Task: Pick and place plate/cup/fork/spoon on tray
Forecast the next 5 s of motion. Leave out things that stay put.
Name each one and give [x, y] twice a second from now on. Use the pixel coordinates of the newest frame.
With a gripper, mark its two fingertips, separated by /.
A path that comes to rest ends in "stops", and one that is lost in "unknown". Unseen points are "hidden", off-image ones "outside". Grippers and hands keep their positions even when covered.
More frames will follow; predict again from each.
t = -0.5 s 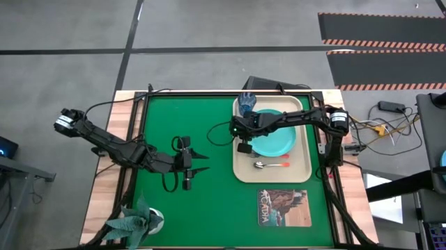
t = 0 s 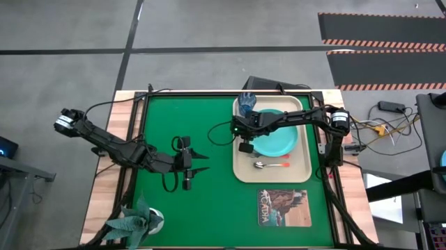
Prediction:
robot's left gripper: [209, 158]/[210, 167] [209, 158]/[210, 167] [209, 159]/[209, 167] [208, 162]/[208, 169] [199, 161]/[199, 161] [187, 154]/[187, 154] [180, 152]/[180, 152] [178, 152]/[178, 152] [180, 153]/[180, 153] [181, 144]/[181, 145] [184, 147]/[184, 147]
robot's right gripper: [244, 133]/[244, 133] [245, 133]/[245, 133] [246, 138]/[246, 138] [262, 141]/[262, 141] [271, 142]/[271, 142] [276, 143]/[276, 143] [280, 143]/[280, 143] [282, 143]/[282, 143] [281, 146]/[281, 146] stops

